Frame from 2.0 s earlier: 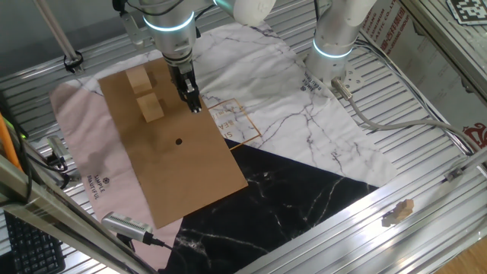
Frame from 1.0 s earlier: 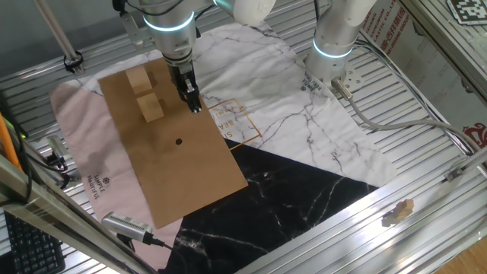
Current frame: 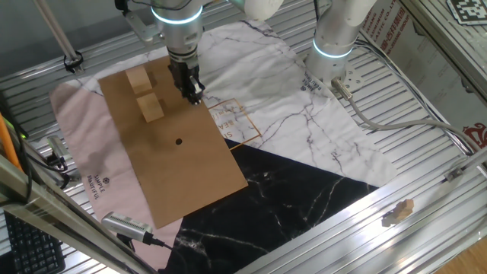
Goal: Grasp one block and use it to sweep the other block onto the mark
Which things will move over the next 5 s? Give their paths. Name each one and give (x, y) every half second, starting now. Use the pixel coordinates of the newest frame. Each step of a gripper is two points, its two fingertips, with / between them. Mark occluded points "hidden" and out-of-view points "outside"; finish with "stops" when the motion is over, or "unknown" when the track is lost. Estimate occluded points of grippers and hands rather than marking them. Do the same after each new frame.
gripper: (192, 104)/(185, 96) (189, 99)/(189, 99) (194, 87)/(194, 87) (192, 83)/(192, 83) (195, 76)/(195, 76) (193, 76)/(193, 76) (192, 76)/(192, 76) (192, 77)/(192, 77) (184, 75)/(184, 75) (177, 69)/(177, 69) (168, 64)/(168, 64)

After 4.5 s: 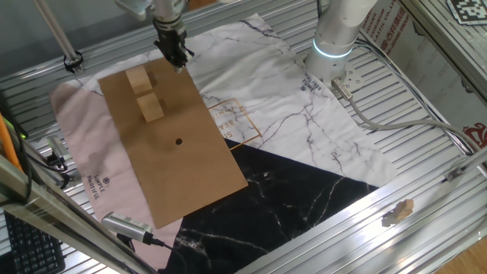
gripper: (177, 69)/(177, 69) (168, 64)/(168, 64) (152, 63)/(152, 63) (148, 64)/(148, 64) (149, 64)/(149, 64) (149, 63)/(149, 63) (149, 63)/(149, 63) (149, 63)/(149, 63) (149, 62)/(149, 62) (149, 62)/(149, 62) (147, 58)/(147, 58)

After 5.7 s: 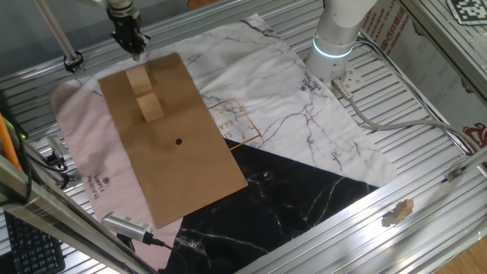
gripper: (138, 61)/(138, 61) (139, 64)/(139, 64) (136, 67)/(136, 67) (133, 70)/(133, 70) (132, 72)/(132, 72) (133, 75)/(133, 75) (133, 75)/(133, 75) (133, 75)/(133, 75) (134, 75)/(131, 75) (138, 74)/(128, 77) (143, 71)/(123, 78)

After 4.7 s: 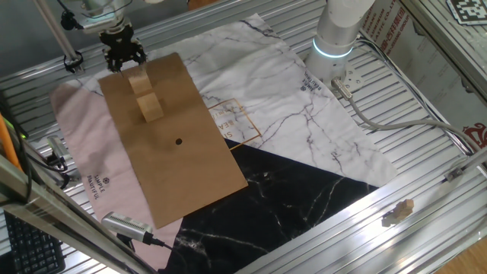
gripper: (140, 73)/(127, 78) (146, 69)/(119, 78) (148, 69)/(120, 78) (149, 72)/(125, 79) (150, 73)/(127, 79) (151, 73)/(128, 80) (151, 74)/(129, 80) (151, 75)/(129, 81) (151, 76)/(128, 83) stops

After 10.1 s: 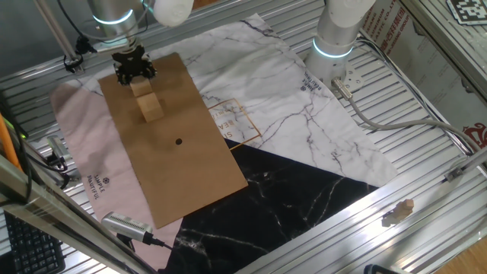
wooden block: (140, 82) (139, 84) (140, 85) (141, 87) (142, 89) (142, 91) (142, 91) (142, 92) (143, 93) stops
gripper: (150, 85)/(133, 90) (150, 87)/(133, 91) (150, 88)/(134, 93) (152, 90)/(135, 95) (152, 92)/(136, 97) (153, 93)/(137, 98) (153, 93)/(137, 98) (153, 94)/(137, 99) stops

